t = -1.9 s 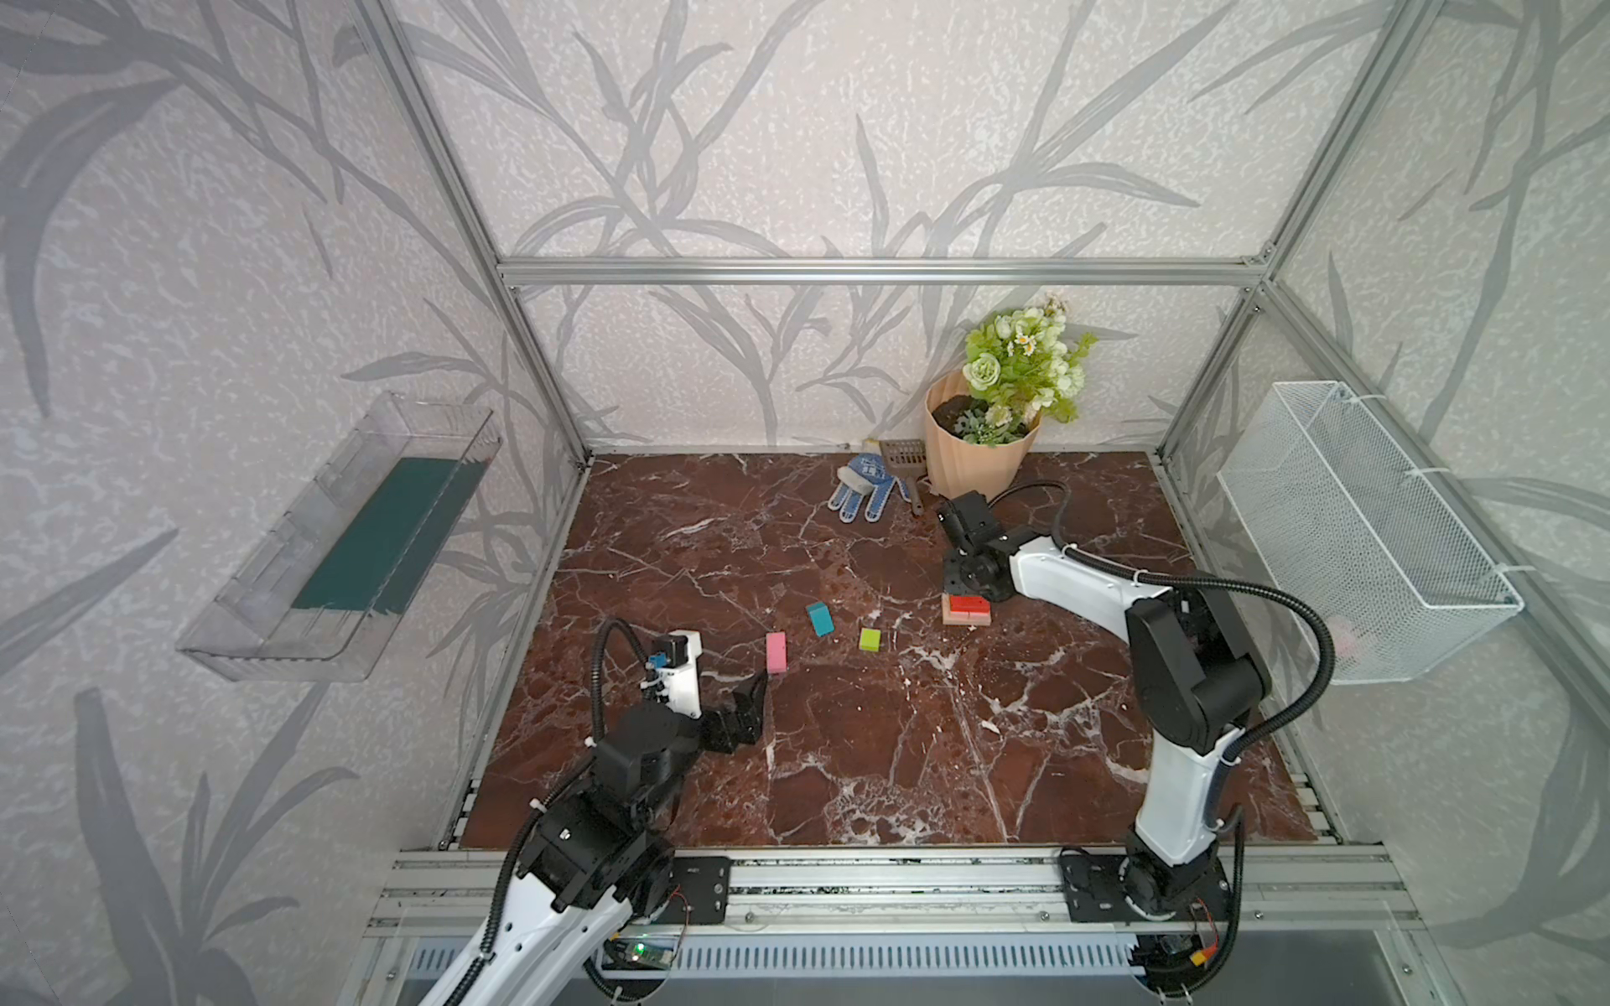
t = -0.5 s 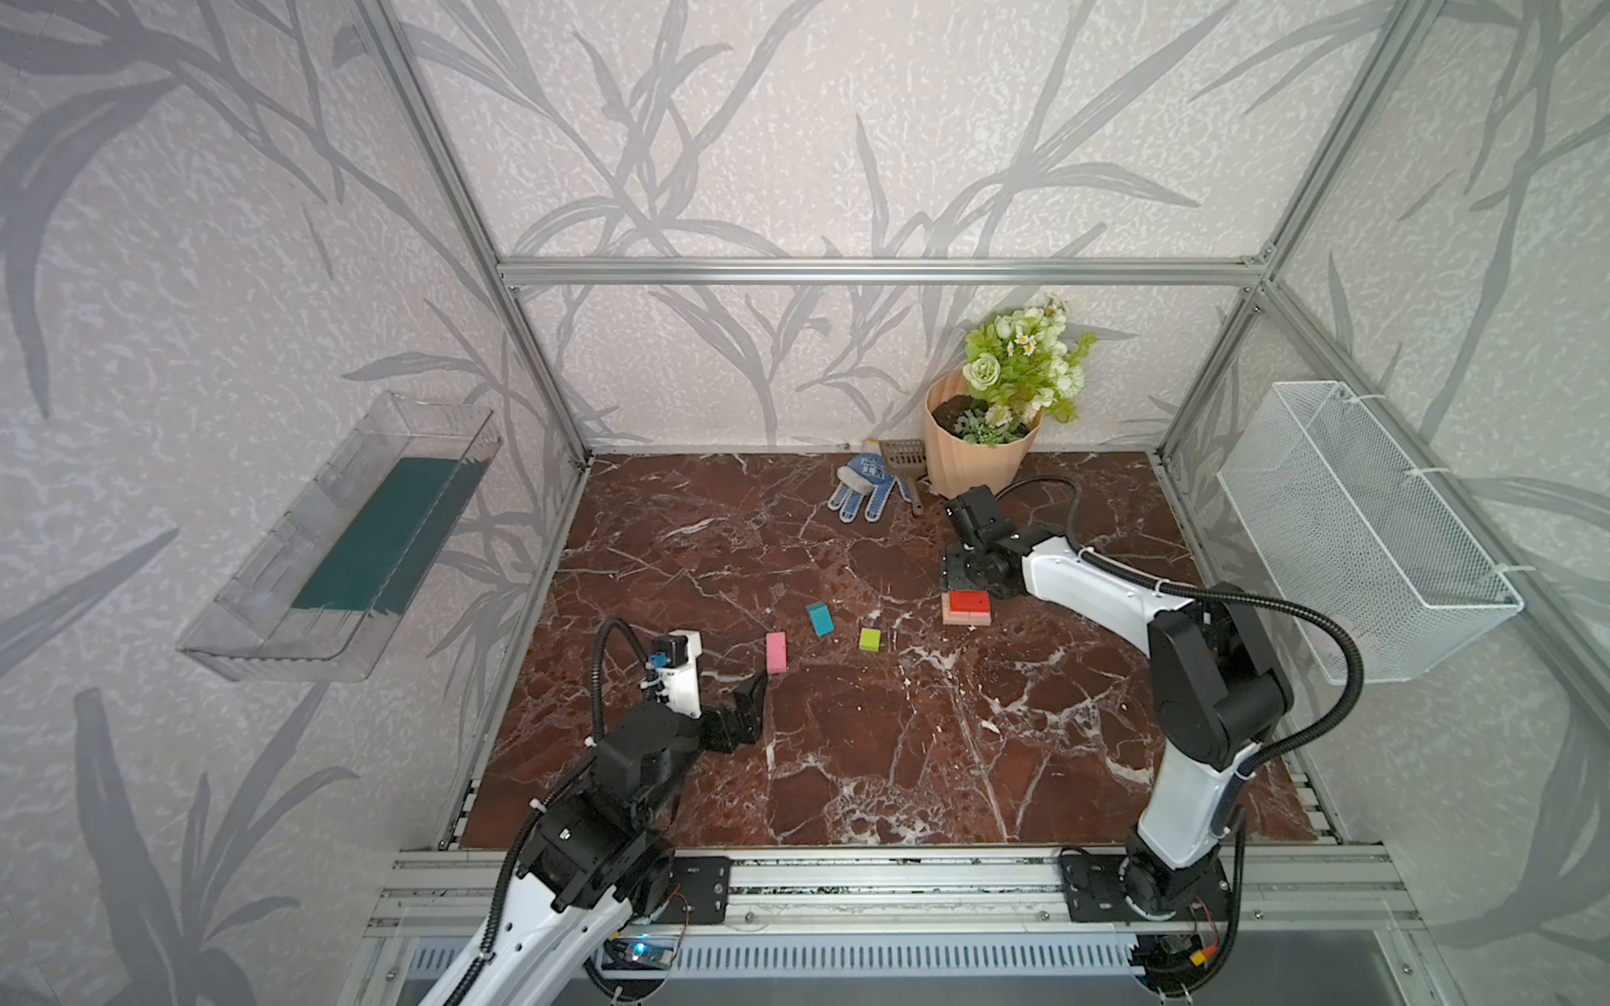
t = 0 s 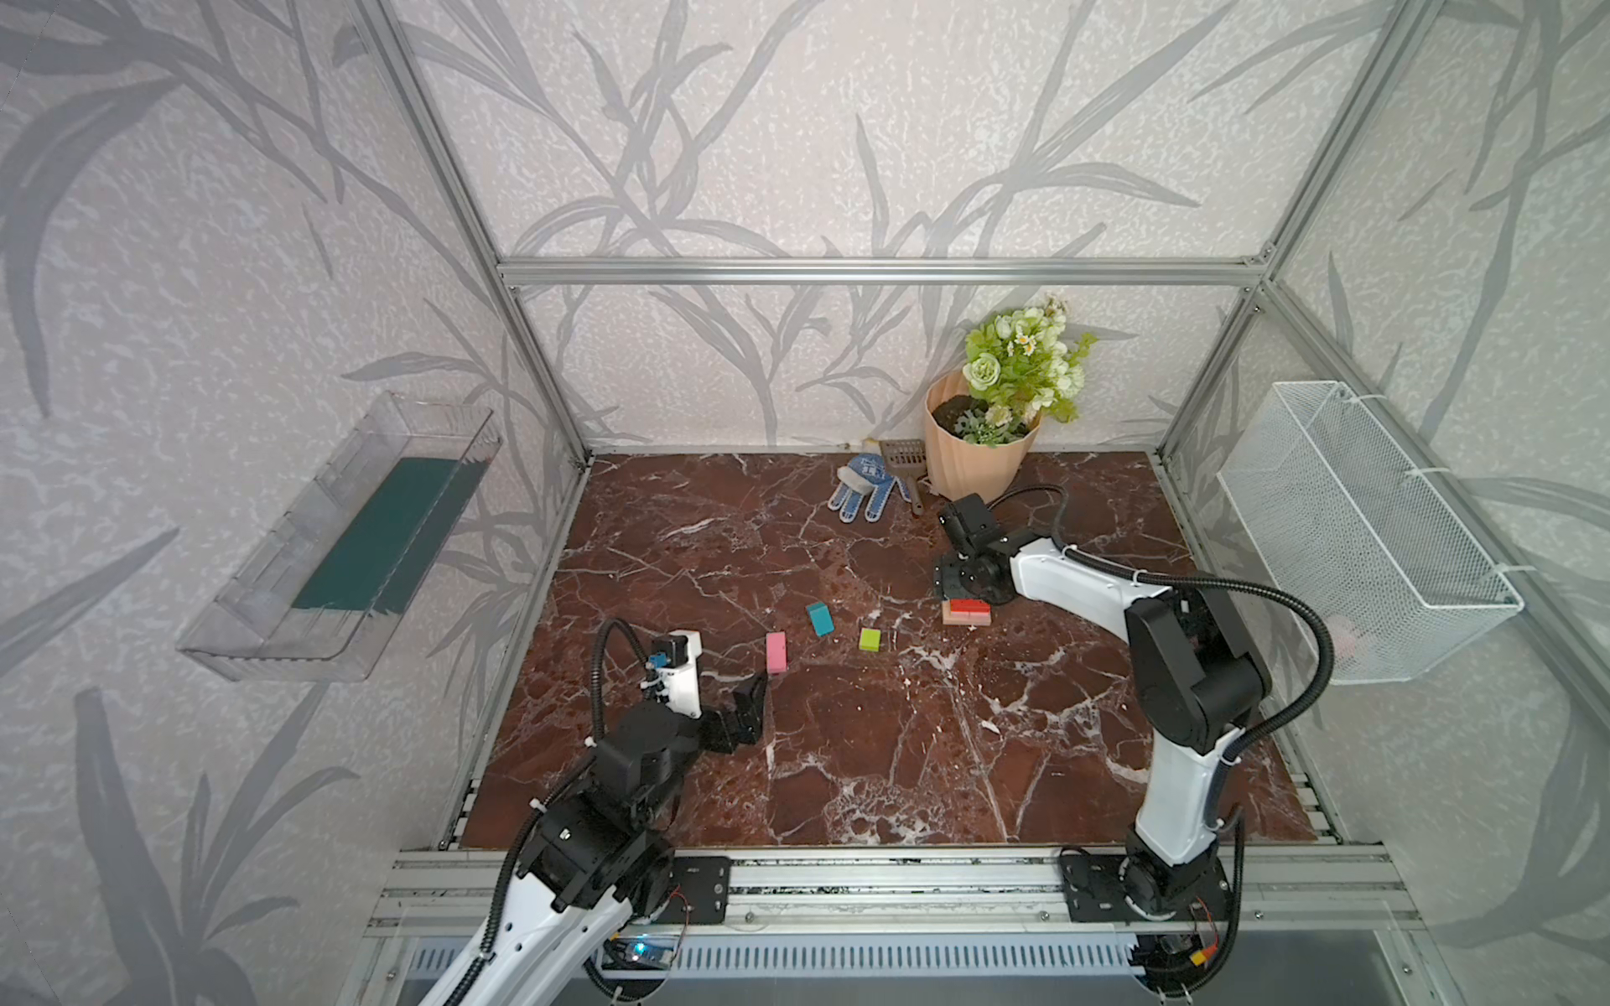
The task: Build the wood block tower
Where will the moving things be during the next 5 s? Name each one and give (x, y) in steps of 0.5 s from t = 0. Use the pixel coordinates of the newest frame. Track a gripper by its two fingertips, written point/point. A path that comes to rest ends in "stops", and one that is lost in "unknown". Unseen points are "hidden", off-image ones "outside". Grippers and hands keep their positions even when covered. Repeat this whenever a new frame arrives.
robot's right gripper: (944, 581)/(992, 582) (944, 584)/(987, 584) (948, 584)/(983, 584) (949, 584)/(983, 584) (949, 584)/(983, 585) (949, 584)/(983, 585) (943, 586)/(991, 587) (948, 573)/(1002, 573) (964, 594)/(1019, 602) (927, 623)/(990, 620) (902, 647)/(967, 649)

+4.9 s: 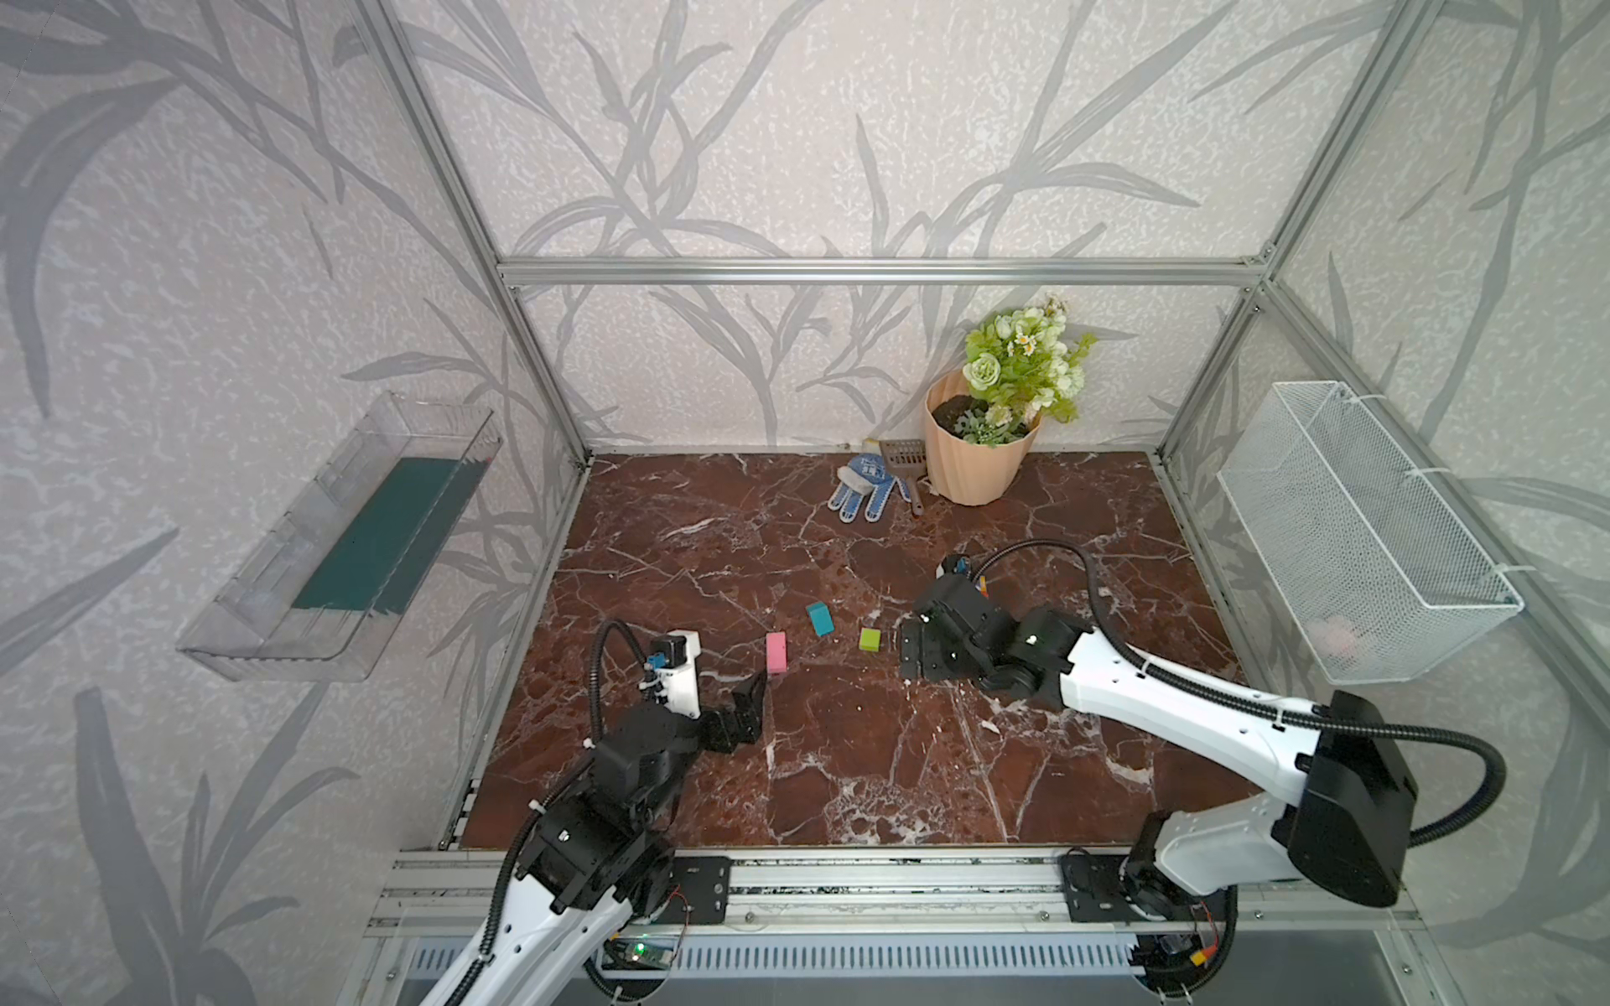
robot's right gripper: (905, 644)/(970, 645) (862, 641)/(918, 641) (845, 646)/(888, 644) (853, 640)/(893, 639) (858, 643)/(887, 643) (861, 644)/(882, 644) (863, 645)/(880, 644) (907, 633)/(926, 634) (993, 626)/(1012, 630) (982, 598)/(1000, 601) (971, 600)/(989, 601)

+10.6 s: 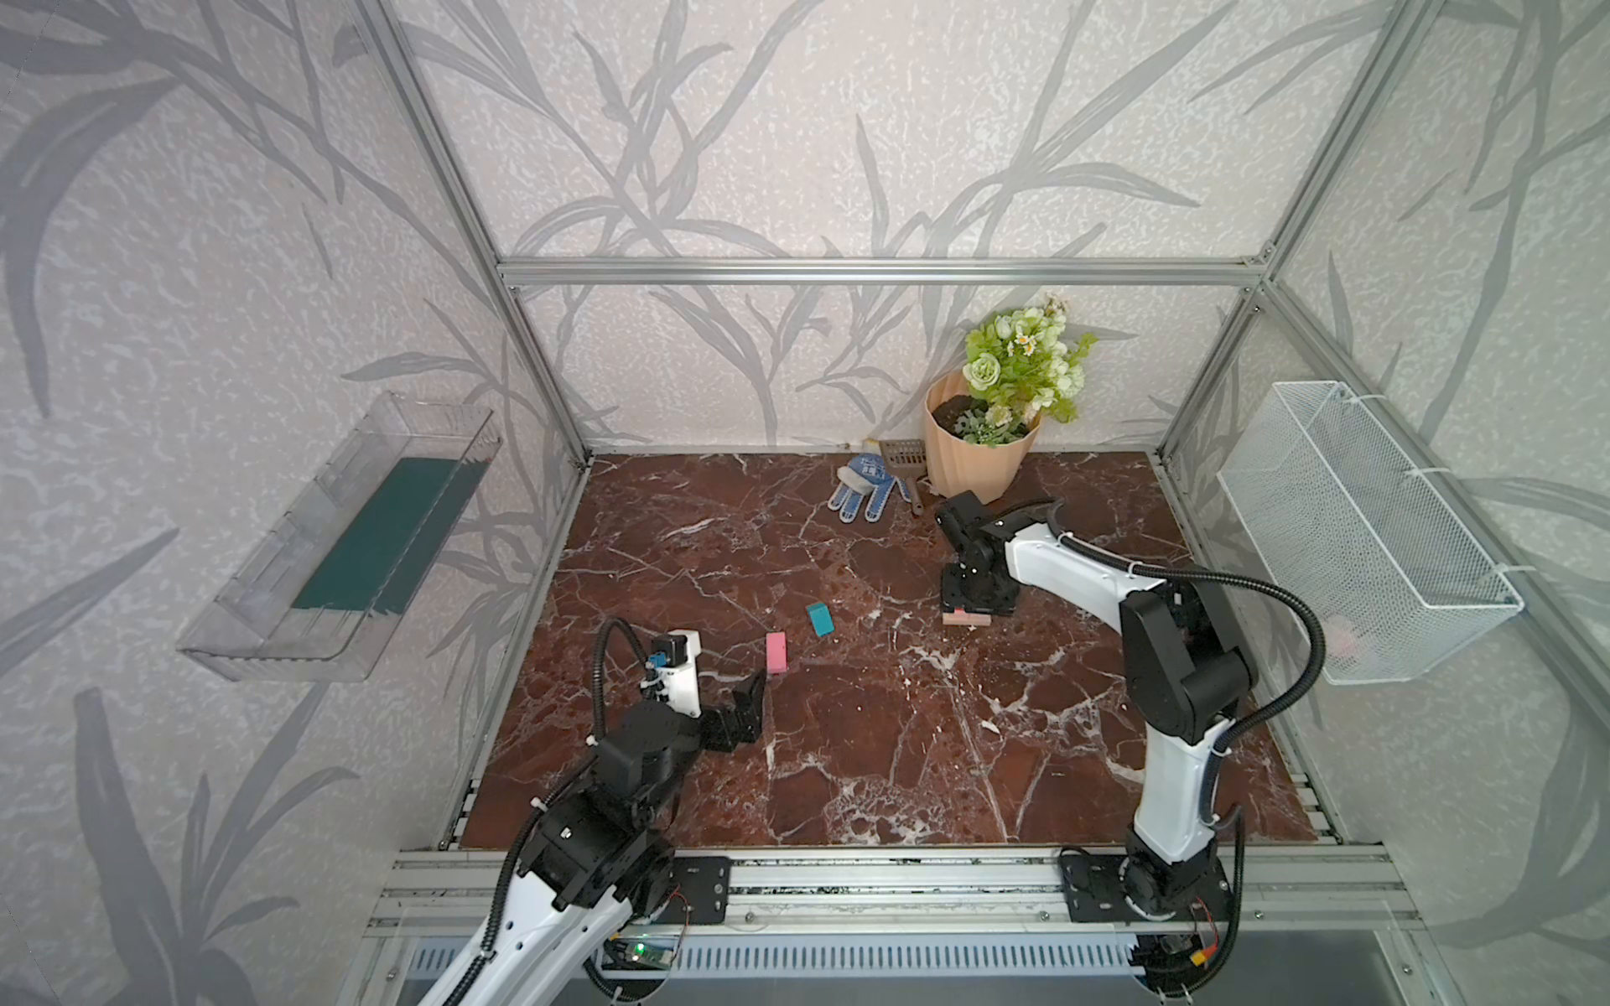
robot's left gripper: (700, 665)/(764, 672) (700, 665)/(764, 672) (700, 665)/(764, 672) (698, 665)/(762, 671) (655, 674)/(722, 665) stops
robot's right gripper: (950, 606)/(987, 609) (947, 604)/(990, 608) (944, 597)/(998, 598) (852, 625)/(902, 612) (779, 658)/(825, 639) (762, 669)/(803, 651) (756, 661)/(789, 647) (767, 659)/(787, 651) (773, 662)/(789, 656) (811, 653)/(828, 647) (902, 619)/(920, 616)

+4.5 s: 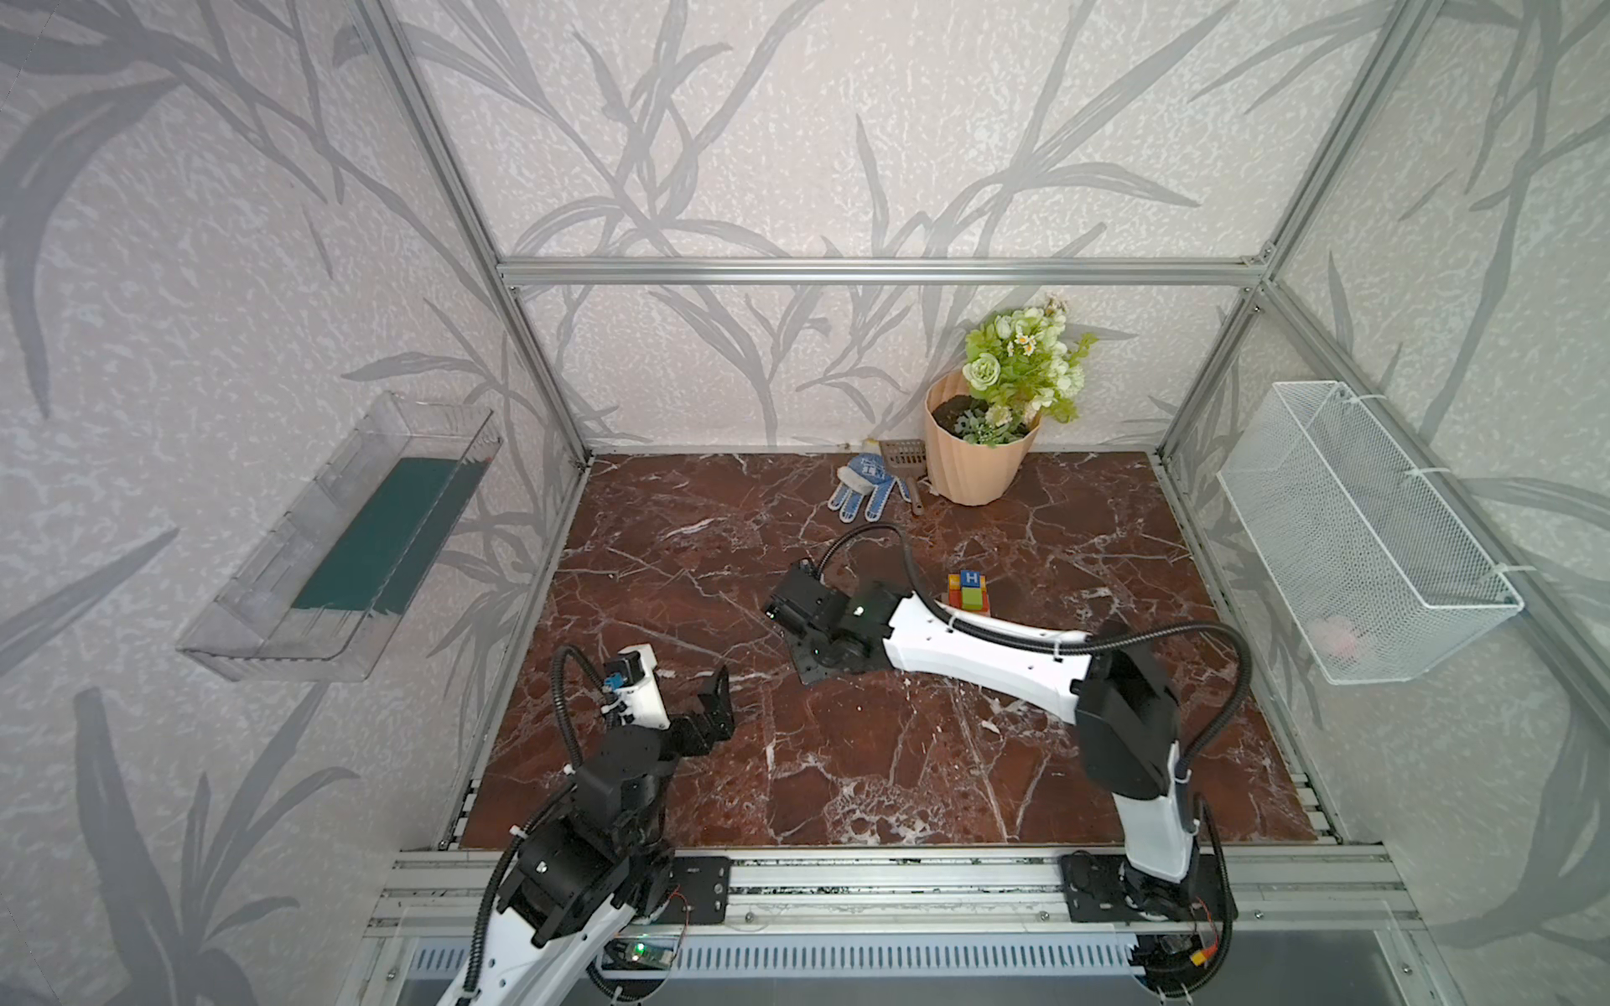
robot's right gripper: (811, 653)/(828, 647) (902, 619)/(920, 616) (989, 584)/(1009, 585) (997, 580)/(1015, 583) (969, 573)/(986, 575) (966, 592)/(983, 593) stops

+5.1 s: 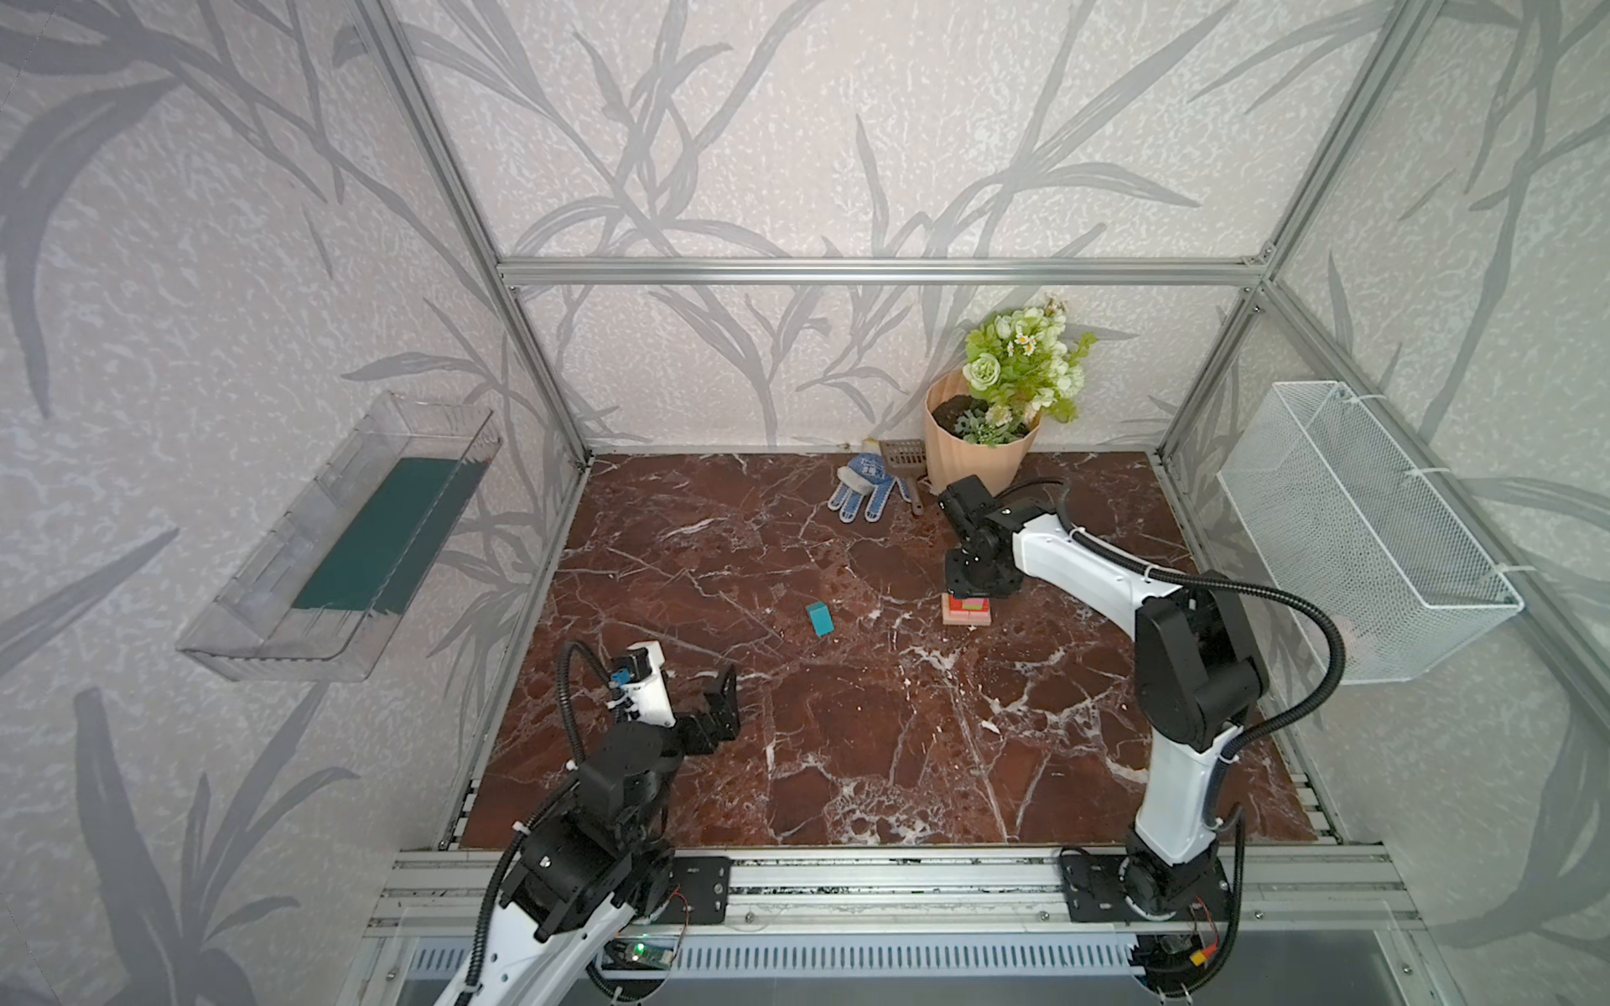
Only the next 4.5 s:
robot's right gripper: (962, 588)/(984, 589) (965, 588)/(983, 589) (964, 588)/(981, 589) (960, 588)/(986, 589) (960, 582)/(989, 584) (941, 581)/(989, 578) (970, 613)/(990, 612) (978, 624)/(985, 625) (977, 615)/(984, 616) (975, 611)/(982, 612)

